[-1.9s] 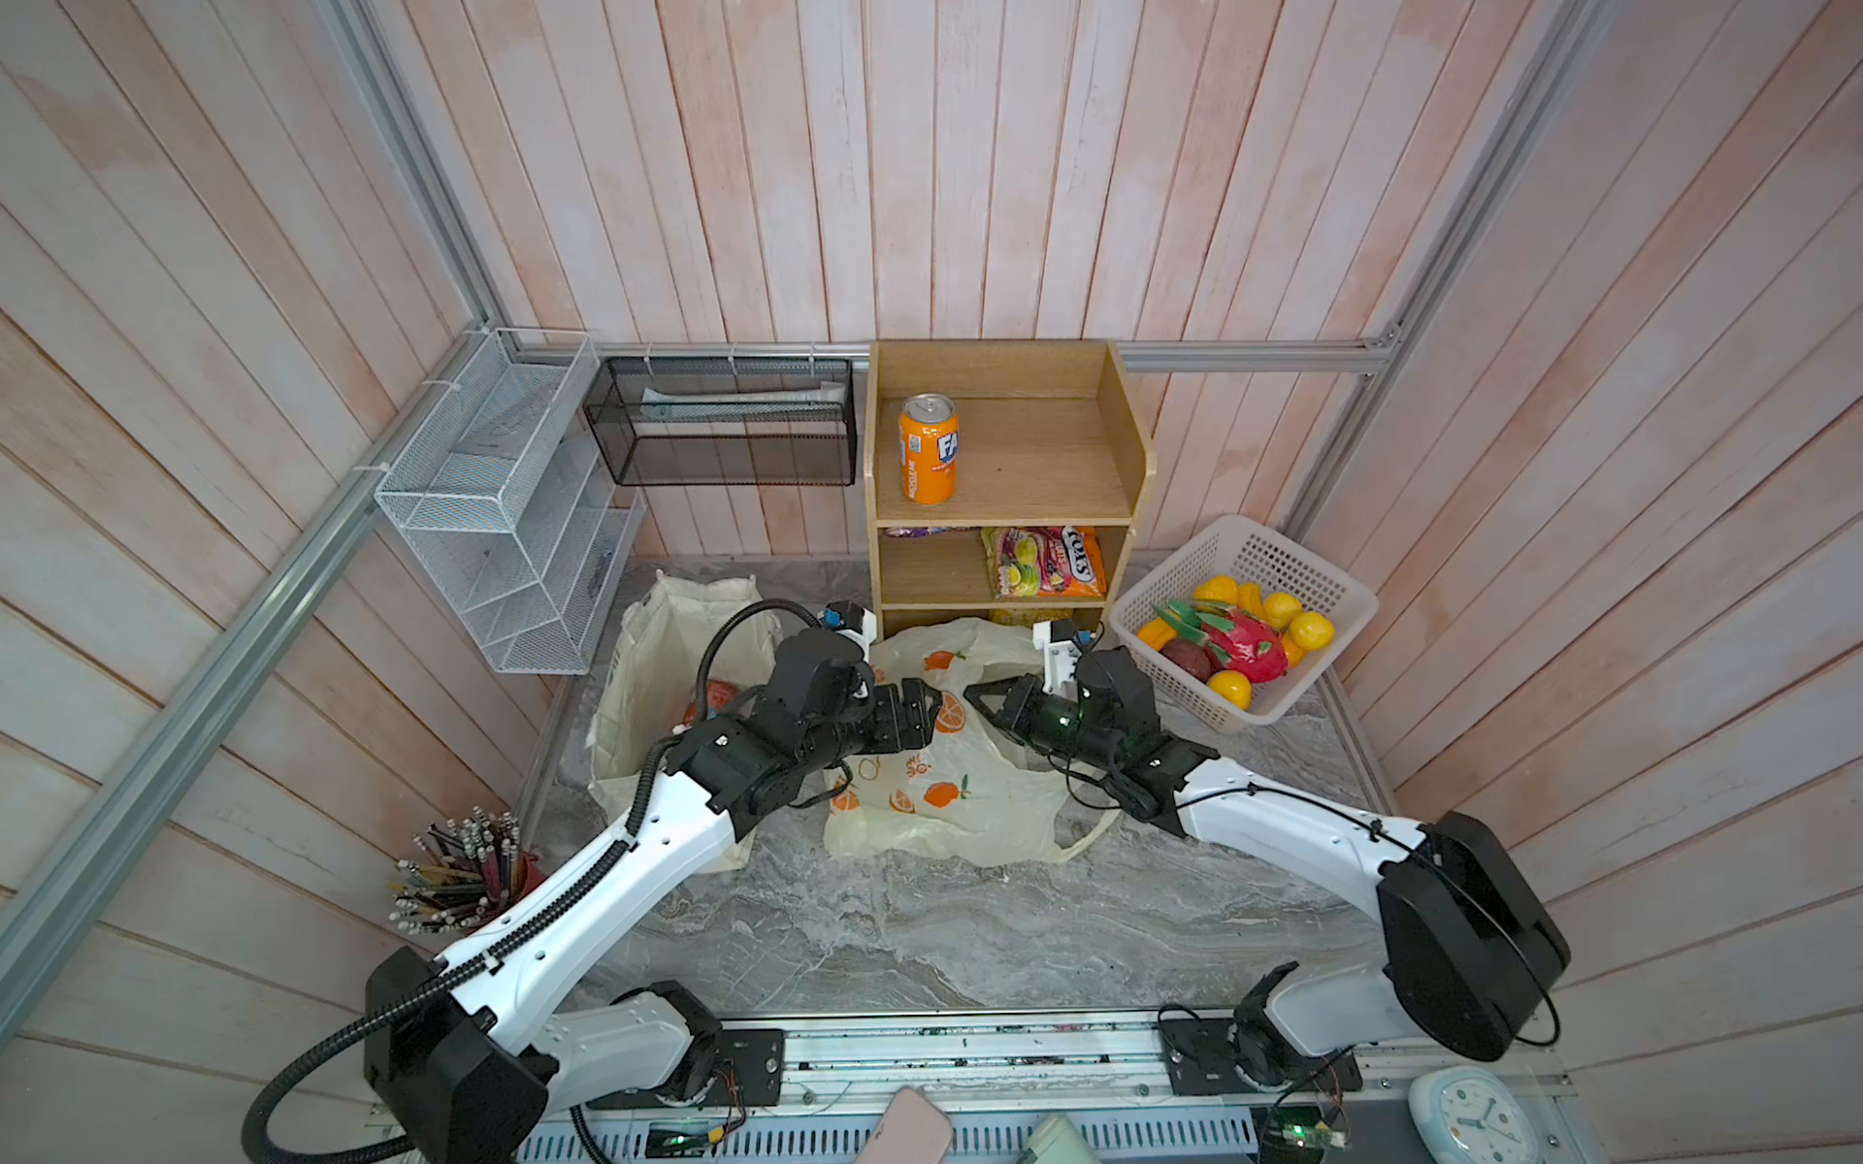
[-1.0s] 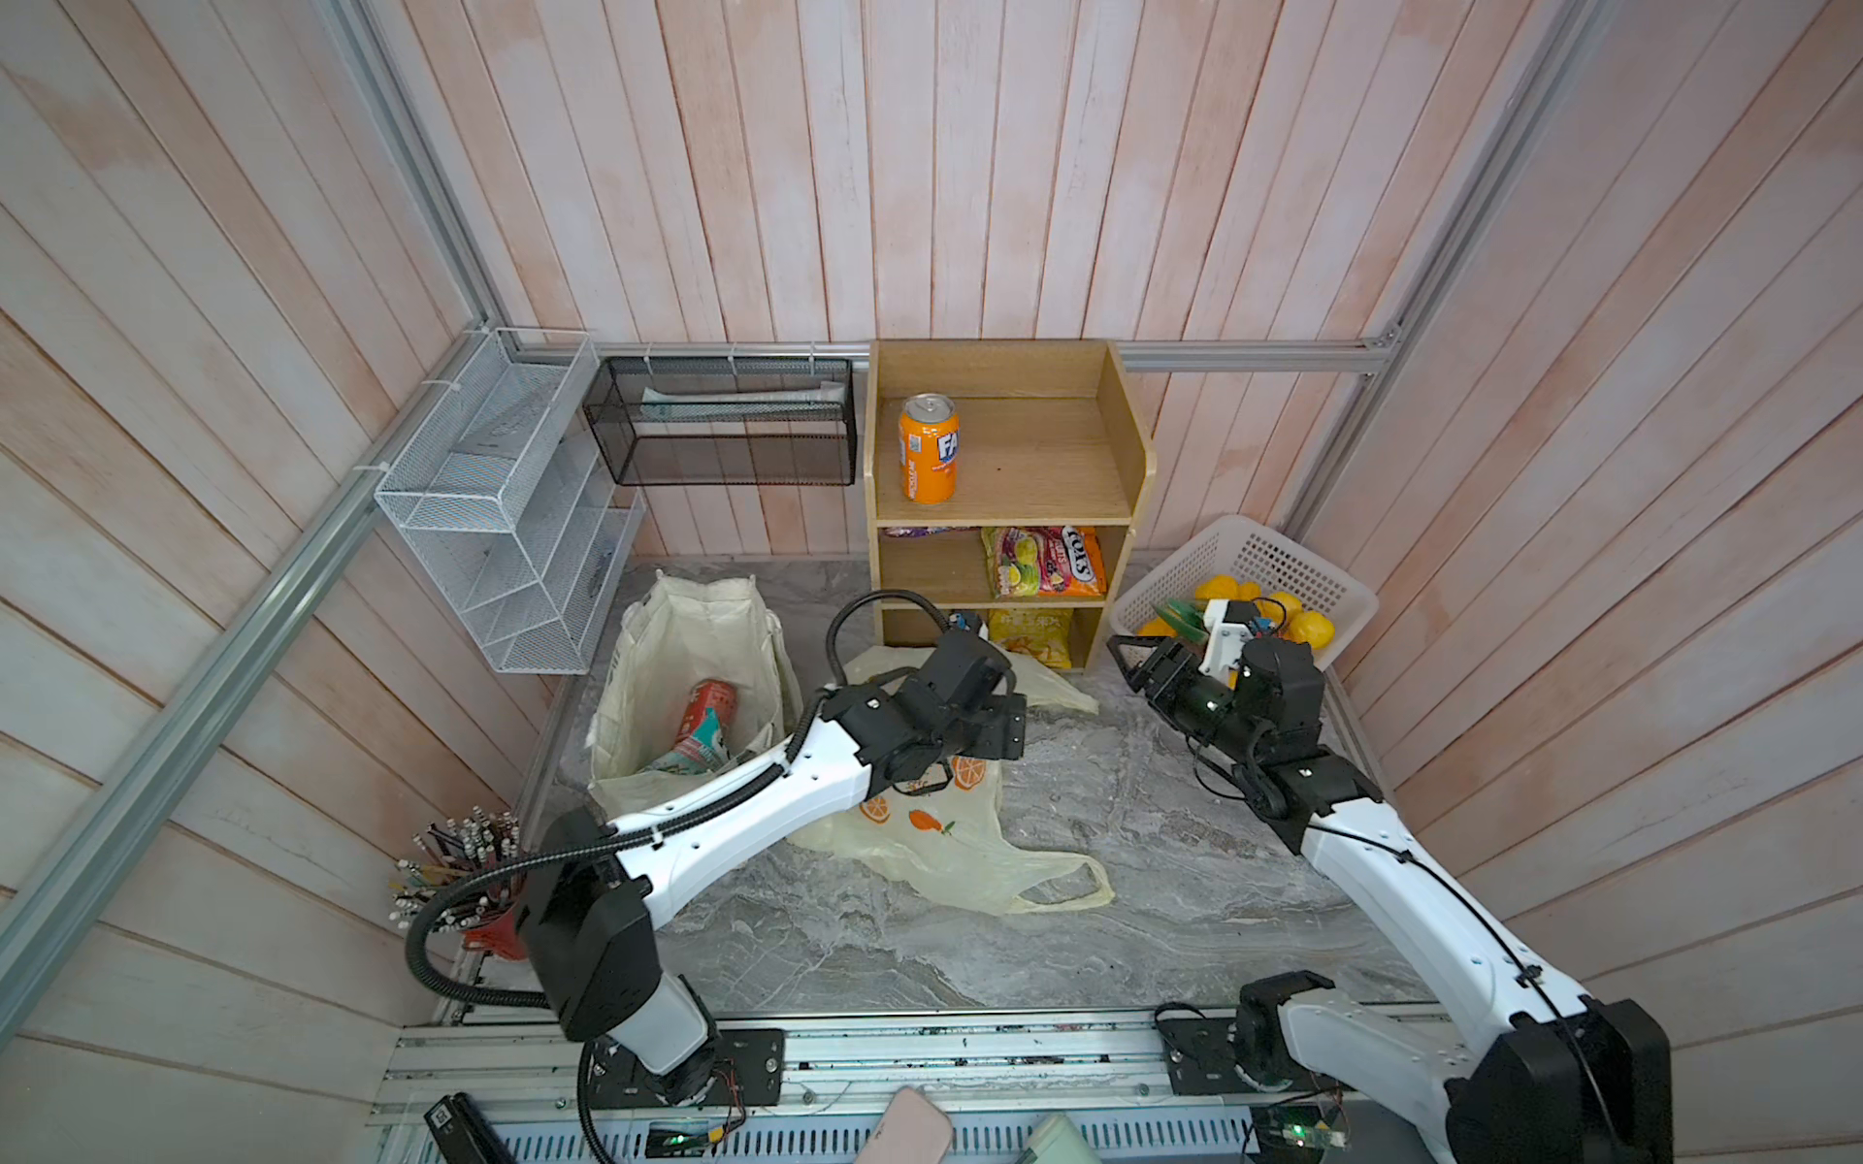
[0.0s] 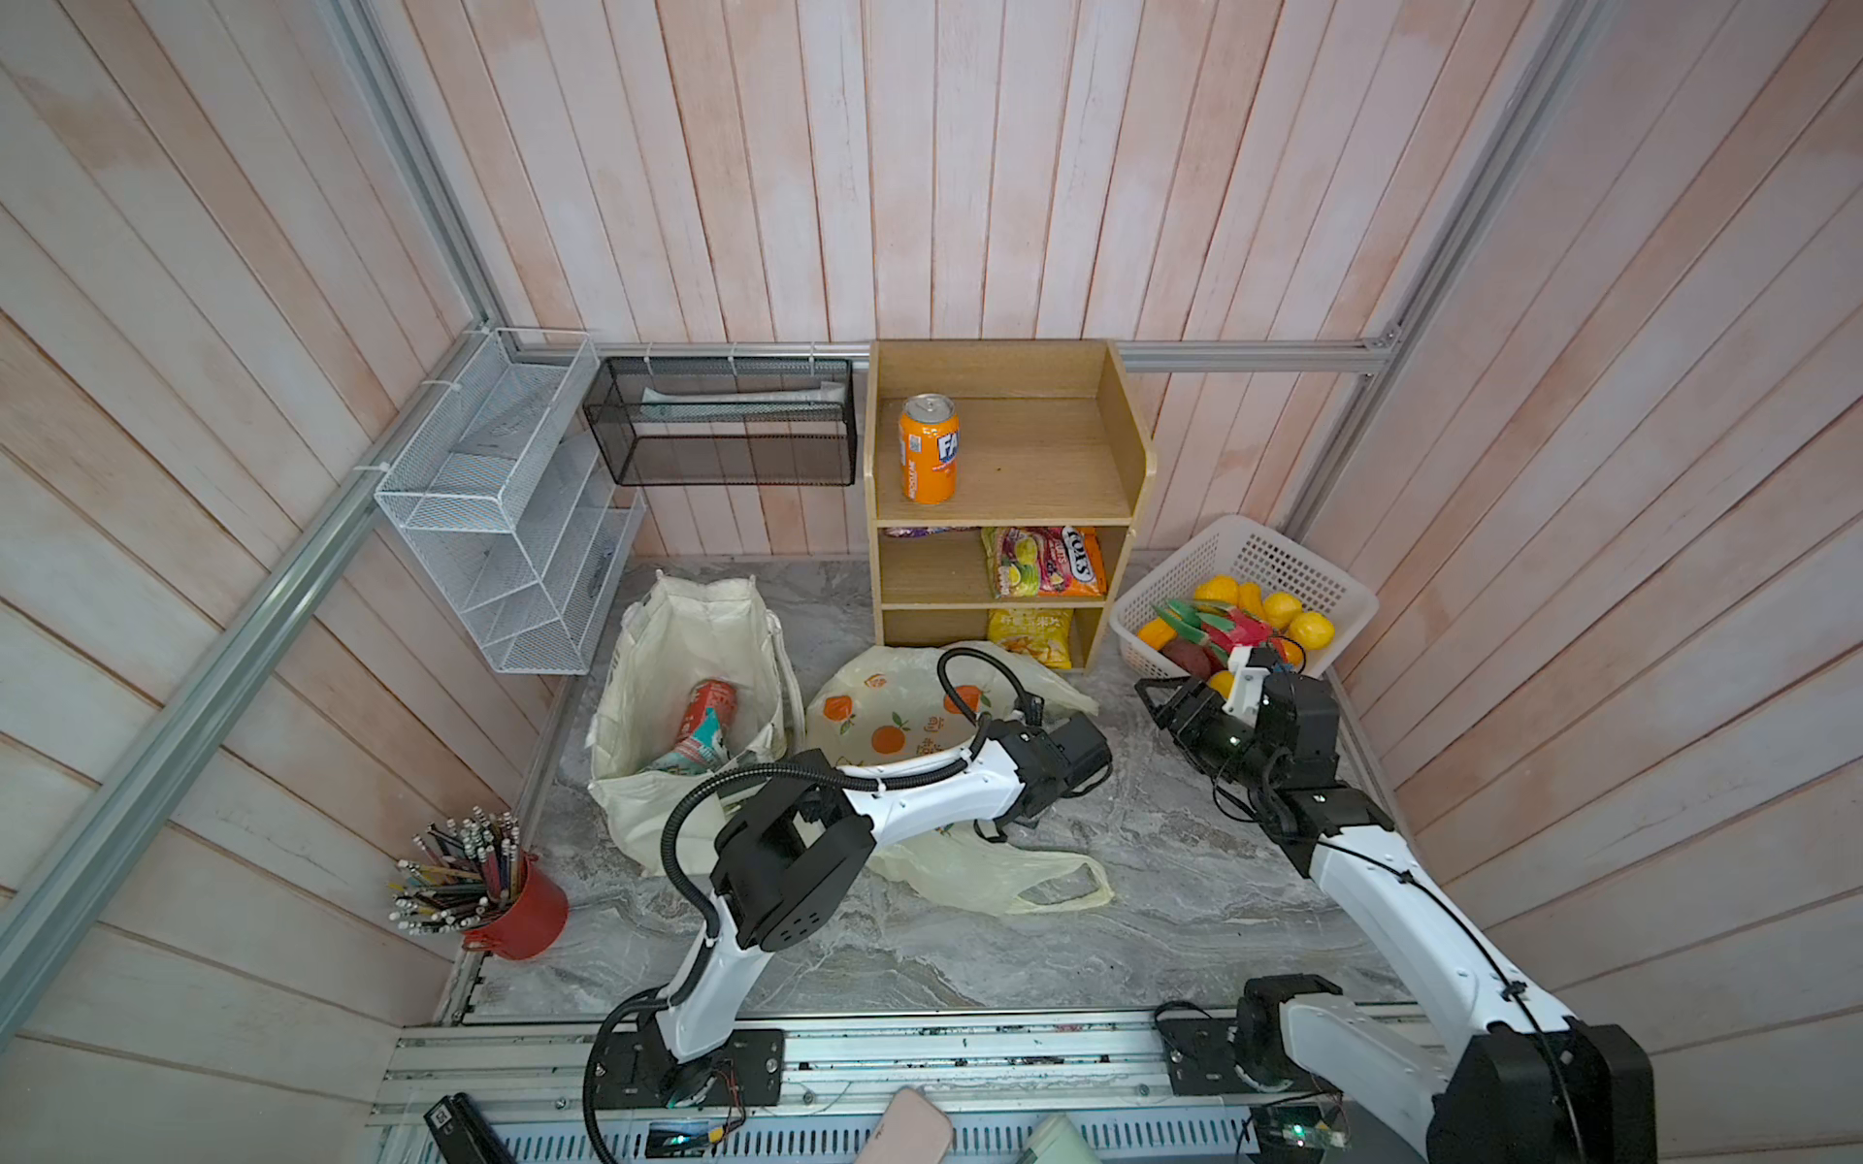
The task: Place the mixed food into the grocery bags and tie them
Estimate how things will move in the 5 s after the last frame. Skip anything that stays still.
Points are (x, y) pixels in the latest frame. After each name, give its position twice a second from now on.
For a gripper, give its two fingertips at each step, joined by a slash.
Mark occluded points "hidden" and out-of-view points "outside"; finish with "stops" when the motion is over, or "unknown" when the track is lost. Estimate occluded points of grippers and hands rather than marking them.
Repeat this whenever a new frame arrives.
cream plastic bag with orange print: (940, 771) (943, 771) (982, 764) (990, 782) (998, 774) (998, 772) (1000, 769) (1012, 768) (1028, 768) stops
white plastic fruit basket: (1243, 620) (1243, 620) (1243, 620) (1243, 620) (1241, 629) (1250, 682) (1255, 707) stops
yellow lemon: (1281, 608) (1281, 608) (1281, 608) hidden hidden (1292, 701) hidden hidden hidden (1299, 706) (1300, 701)
yellow pear: (1217, 591) (1217, 591) (1217, 591) (1217, 591) (1217, 597) hidden (1240, 684) stops
robot's left gripper: (963, 773)/(1011, 792) (981, 777)/(981, 777) (992, 720)/(992, 720) (975, 740)/(975, 740) (979, 725)/(979, 725) (977, 723)/(977, 723) (977, 717)/(977, 717) (991, 712)/(991, 712) (1012, 708)/(1012, 708) stops
robot's right gripper: (1141, 684)/(1164, 713) (1147, 681)/(1171, 710) (1192, 602)/(1219, 633) (1187, 616)/(1217, 647) (1173, 659)/(1201, 688) (1139, 702)/(1162, 734) (1148, 650)/(1172, 680) (1312, 659)/(1345, 705) (1306, 707)/(1351, 754) (1283, 715)/(1326, 756) (1282, 713)/(1309, 741)

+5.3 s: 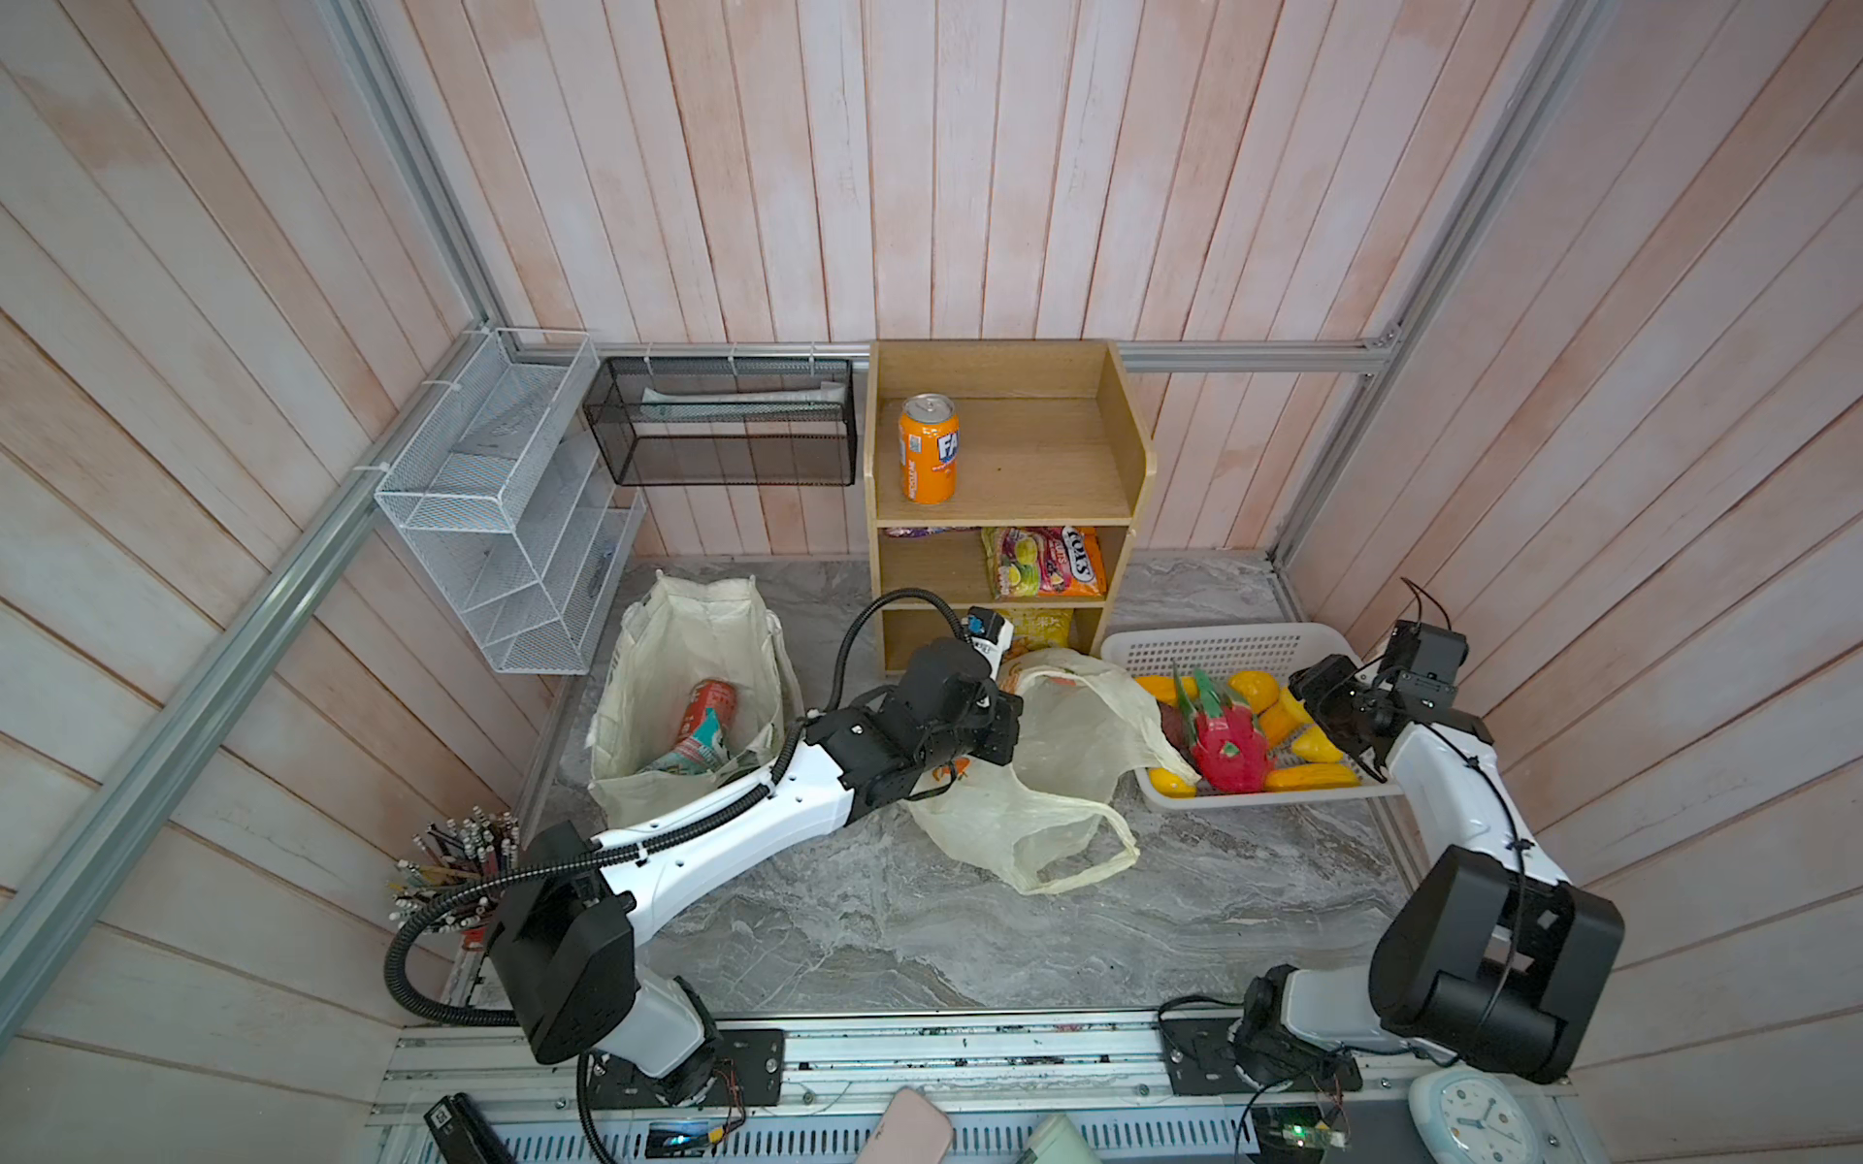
yellow lemon: (1301, 698) (1170, 643) (1086, 771) (1062, 768) (1035, 762) (1019, 760) stops
yellow pear: (1252, 687) hidden (1252, 687) (1252, 687) (1252, 687) (1252, 687) (1252, 687) (1251, 686) (1249, 685) (1253, 688) (1217, 651)
robot's right gripper: (1294, 678)/(1319, 708) (1157, 620)/(1181, 634) (1068, 753)/(1088, 752) (1044, 752)/(1069, 757) (1019, 714)/(1059, 722) (1135, 663)/(1170, 679) (1267, 650)/(1305, 691) (1253, 644)/(1300, 677) (1228, 669)/(1278, 695) (1236, 667)/(1275, 688) (1252, 607)/(1281, 636)

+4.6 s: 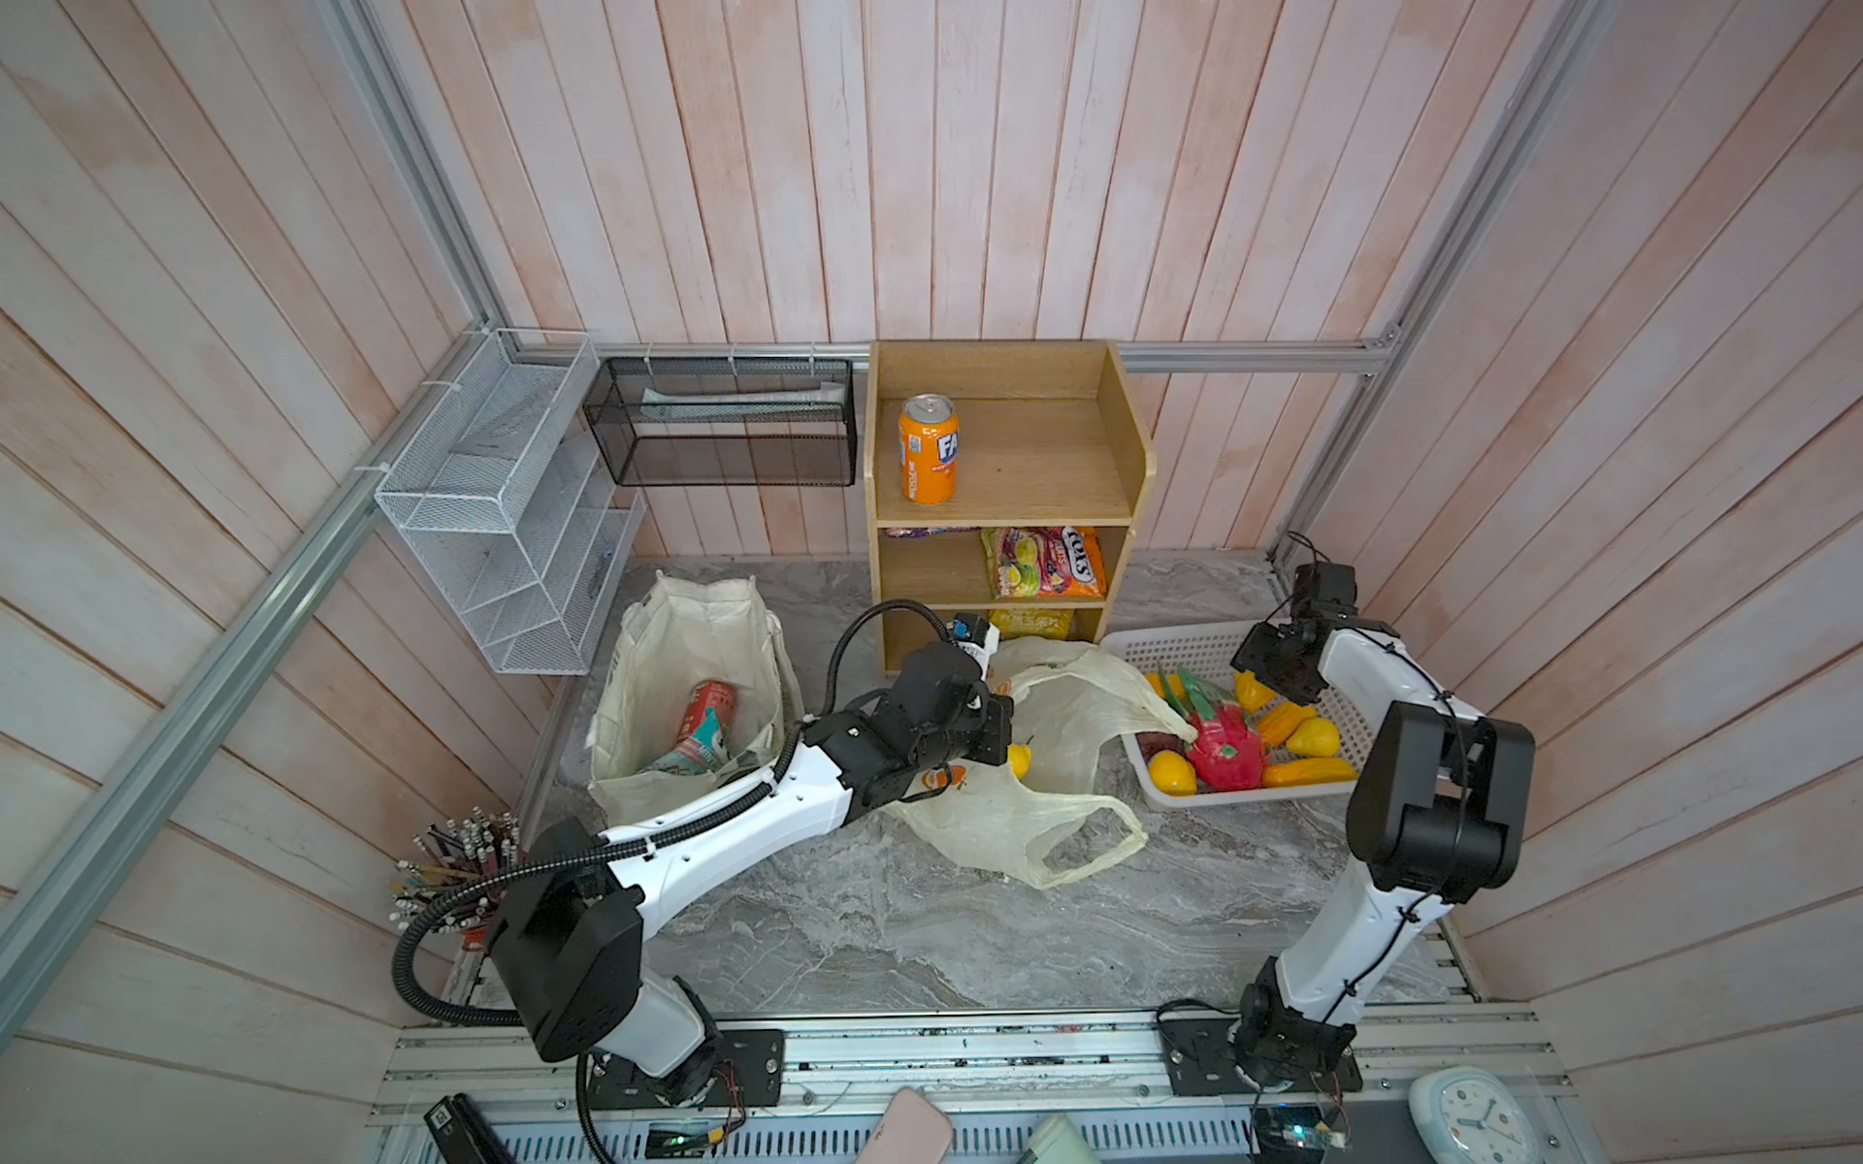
cream plastic bag with orange print: (1028, 760) (1024, 761) (1019, 764) (1016, 765) (1013, 761) (1010, 756) (1010, 754) (1012, 748) (1022, 721) stops
yellow pear: (1255, 687) (1211, 645) (1136, 689) (1059, 765) hidden hidden hidden hidden hidden hidden hidden
robot's left gripper: (1011, 711)/(1011, 711) (1009, 711)/(1009, 711) (1003, 710)/(1003, 710) (1002, 711)/(1002, 711) (1003, 707)/(1003, 707) (995, 693)/(995, 693) (995, 693)/(995, 693) (997, 692)/(997, 692) (1022, 607)/(1022, 607) (930, 585)/(985, 586) (977, 697)/(1036, 721)
robot's right gripper: (1241, 661)/(1279, 682) (1247, 604)/(1273, 633) (1086, 669)/(1113, 678) (1050, 737)/(1080, 750) (992, 693)/(1032, 706) (1036, 680)/(1068, 686) (1131, 675)/(1181, 687) (1132, 710)/(1153, 714) (1113, 637)/(1115, 637) stops

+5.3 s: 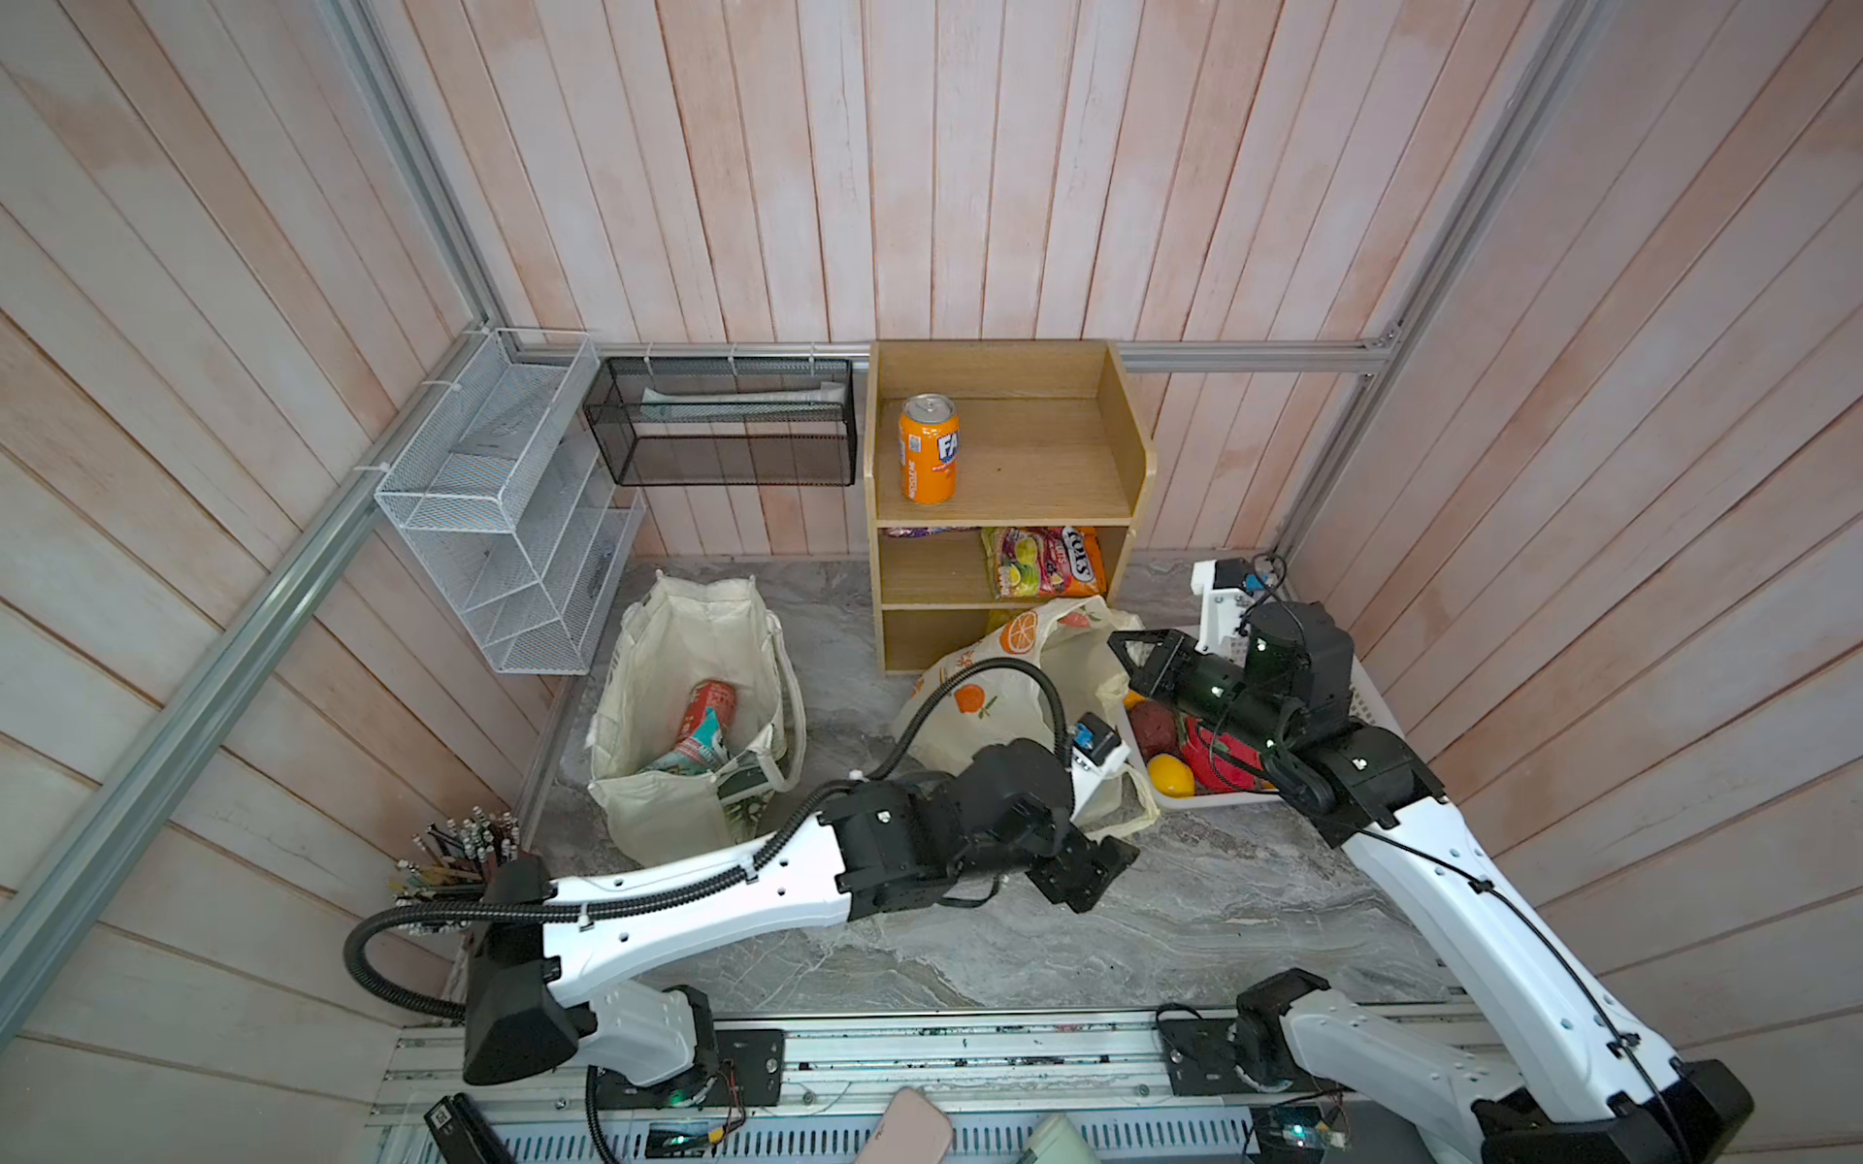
robot's left gripper: (1074, 798)/(1132, 853) (1089, 822)/(1141, 882) (1091, 815)/(1115, 838) (1105, 779)/(1105, 779) (1009, 622)/(1009, 622) (988, 629)/(988, 629) (998, 621)/(998, 622) (997, 627)/(997, 627) (998, 627)/(998, 627) (982, 622)/(1003, 636) (909, 590)/(978, 634)
robot's right gripper: (1113, 636)/(1114, 637) (1118, 638)/(1119, 639) (1116, 638)/(1117, 639) (1132, 636)/(1133, 636) (1166, 588)/(1167, 589) (1131, 585)/(1132, 586) (1165, 527)/(1197, 542) (1022, 509)/(1058, 509) (973, 551)/(1006, 548) (984, 544)/(985, 544) (991, 505)/(993, 504)

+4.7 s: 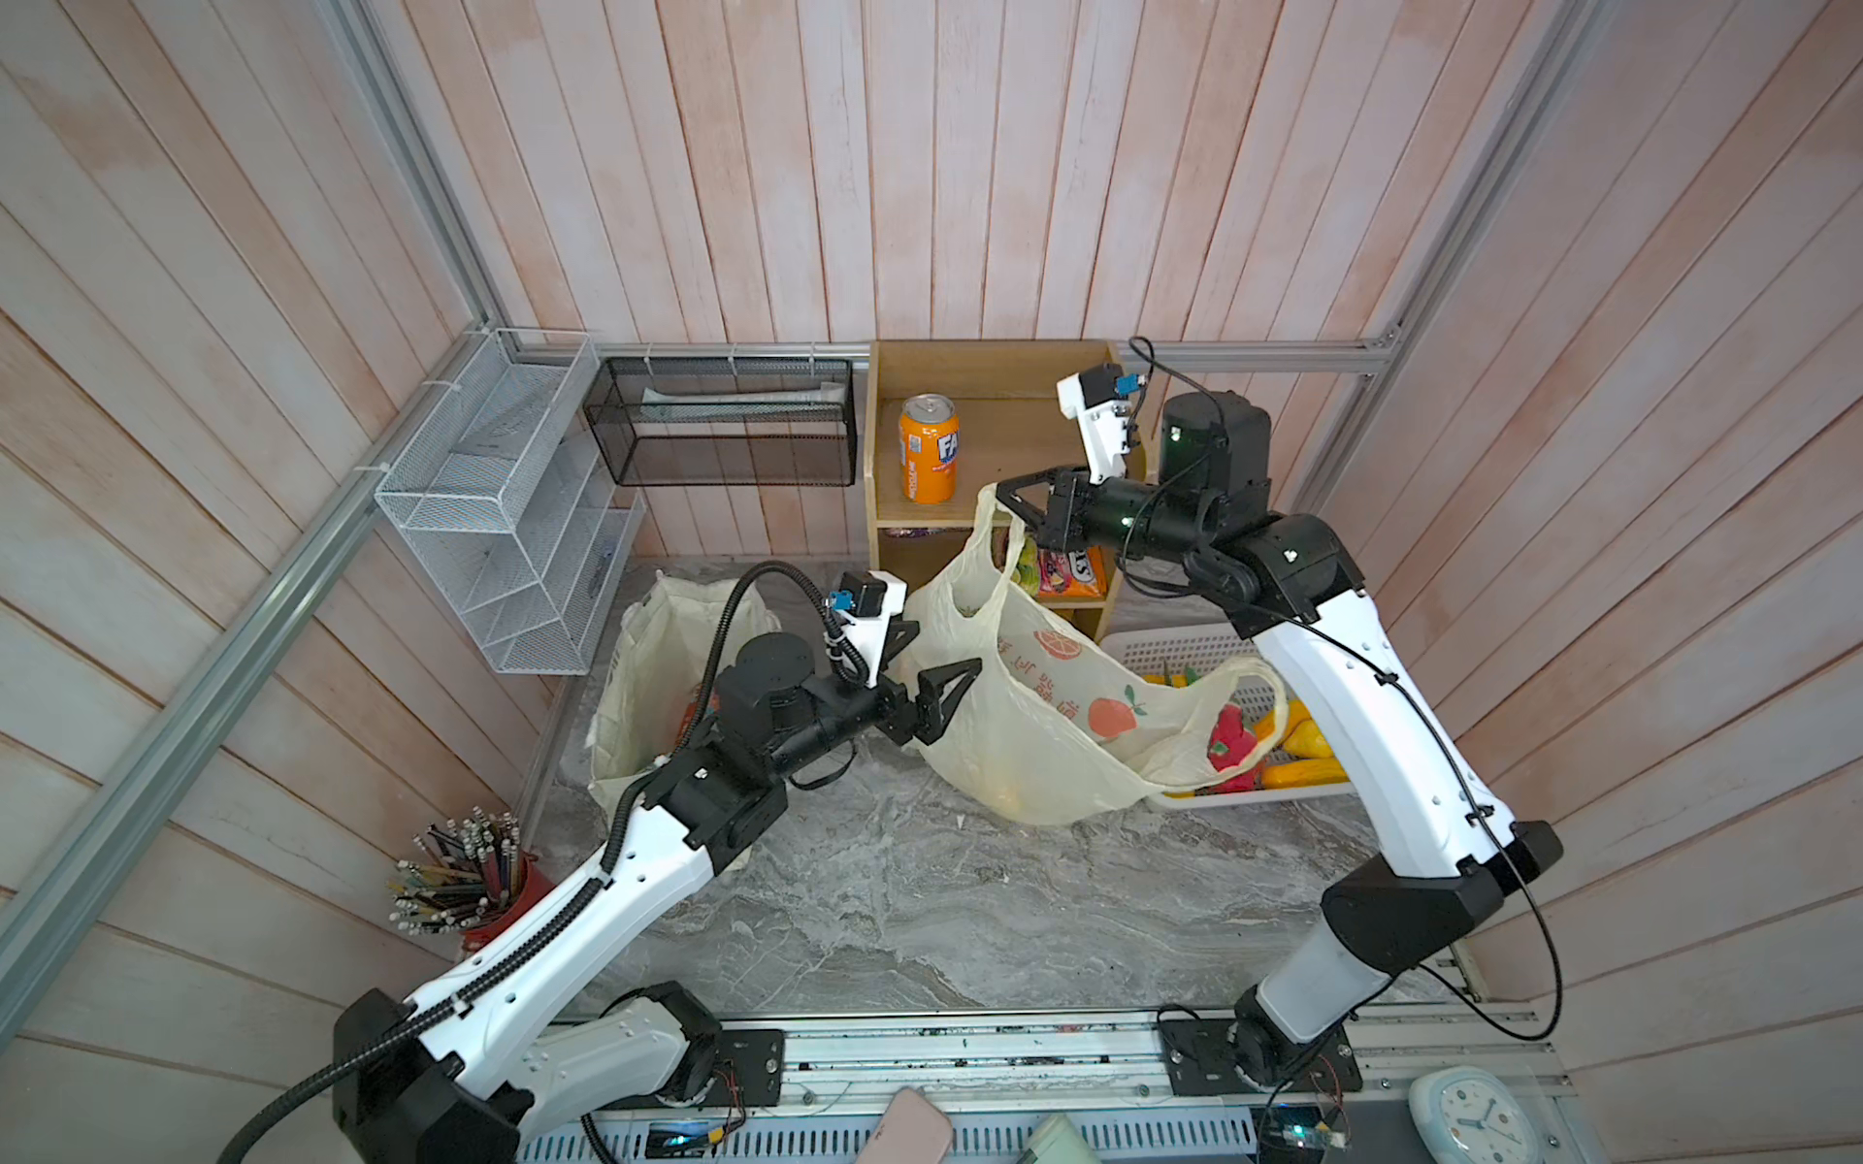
cream plastic bag with orange print: (1054, 698) (1017, 679) (1010, 677) (1009, 676) (1009, 669) (1016, 669) (1016, 669) (1020, 674) (1023, 685) stops
robot's left gripper: (921, 627)/(979, 664) (923, 559)/(993, 611) (968, 531)/(1030, 596) (996, 591)/(1015, 607) (1012, 594)/(1012, 594) (1000, 610)/(1000, 610) (1000, 611)/(1000, 611) (986, 604)/(1006, 623) (969, 545)/(1014, 597) (1020, 579)/(1039, 607) (1025, 639)/(1030, 645)
robot's right gripper: (996, 492)/(997, 491) (990, 526)/(992, 525) (983, 534)/(984, 533) (983, 531)/(984, 531) (995, 510)/(1022, 506) (1018, 517)/(1052, 494) (978, 538)/(1011, 521) (1001, 540)/(1002, 539) stops

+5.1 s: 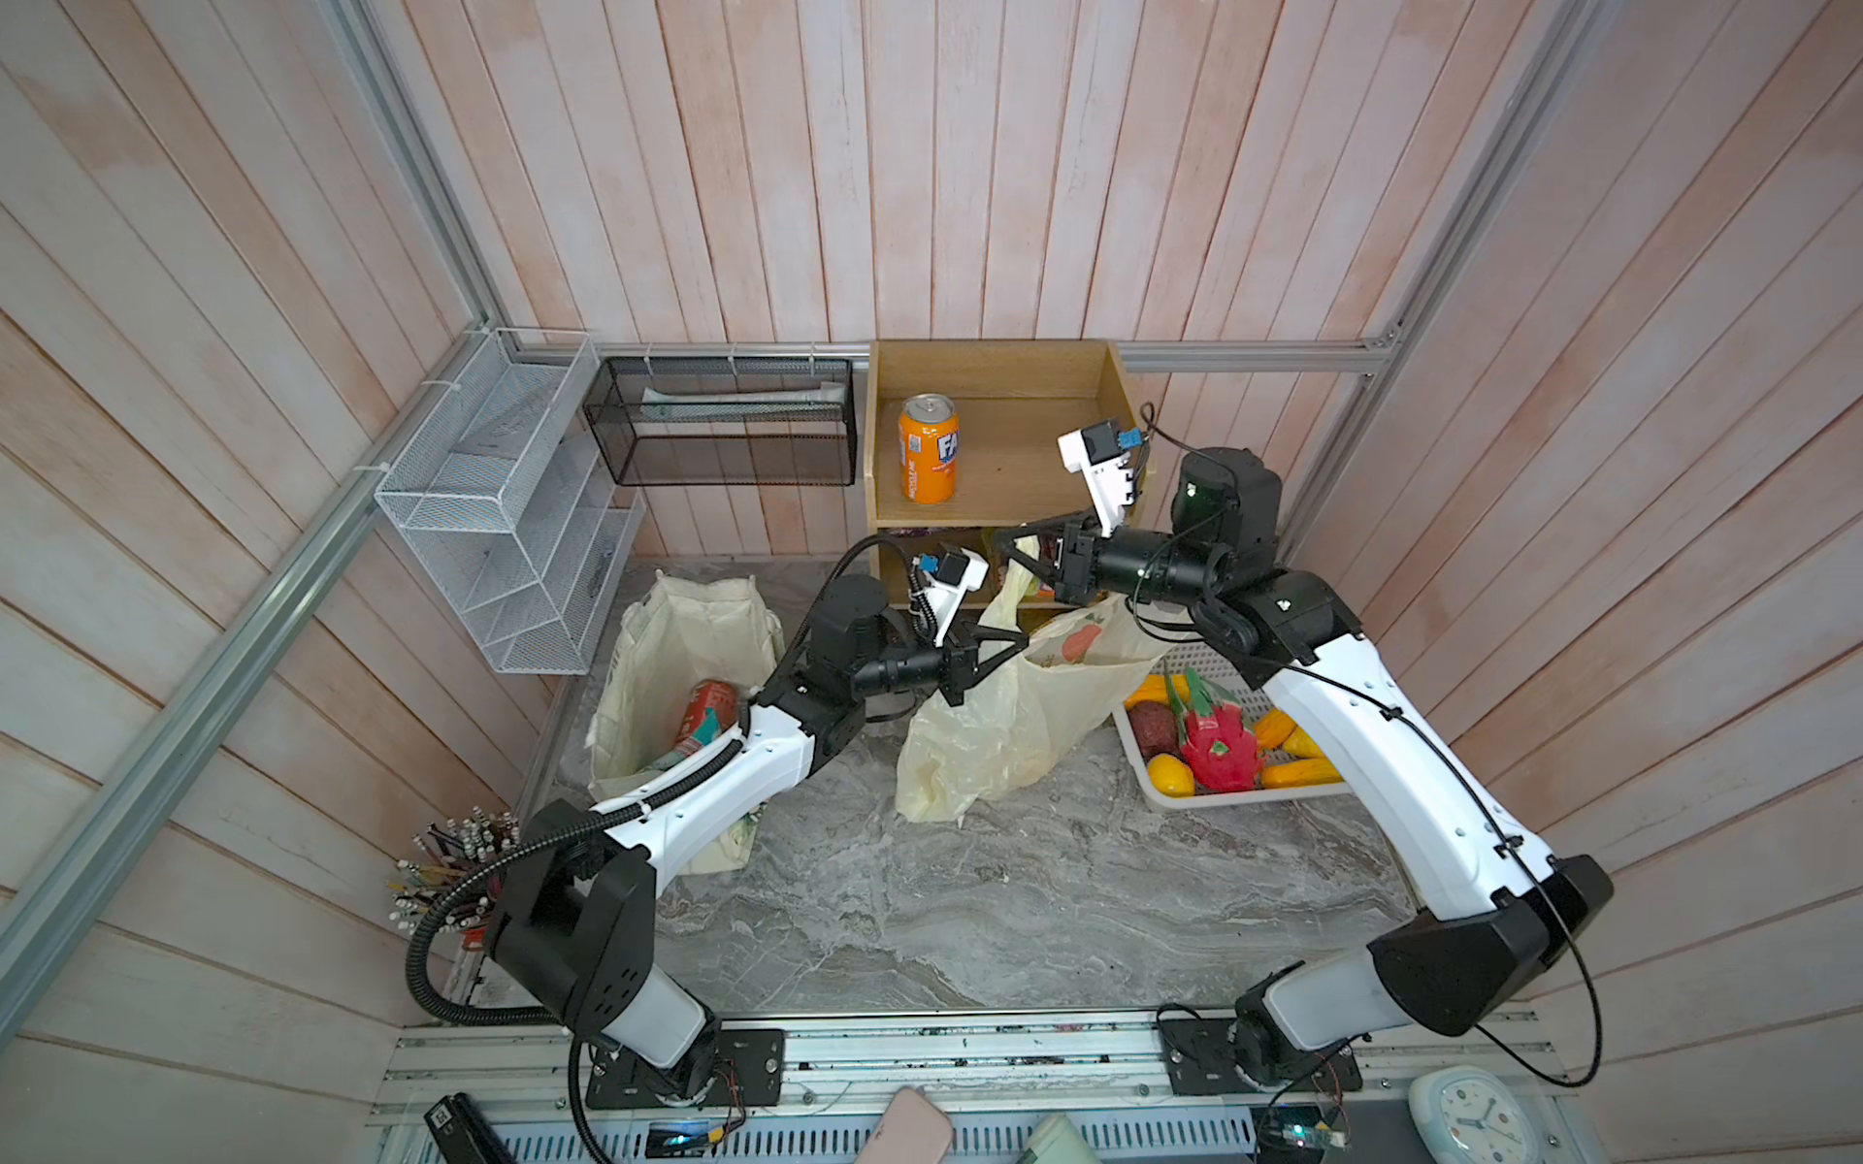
robot's left gripper: (1026, 639)/(1026, 640) (1015, 630)/(1015, 631) (1013, 636)/(1013, 636) (1013, 639)/(1013, 639) (996, 624)/(996, 624) (987, 611)/(987, 611) (999, 593)/(999, 593) (975, 642)/(975, 642) (986, 623)/(986, 623) (999, 634)/(999, 634) (993, 645)/(993, 645)
robot's right gripper: (996, 539)/(997, 539) (1150, 496)/(1187, 500) (1220, 566)/(1265, 583) (1175, 567)/(1218, 579) (1192, 538)/(1193, 538) (1116, 568)/(1117, 568) (1141, 584)/(1143, 585) (1120, 605)/(1121, 605) (1137, 603)/(1138, 604) (1106, 630)/(1108, 631) (1107, 557)/(1141, 580)

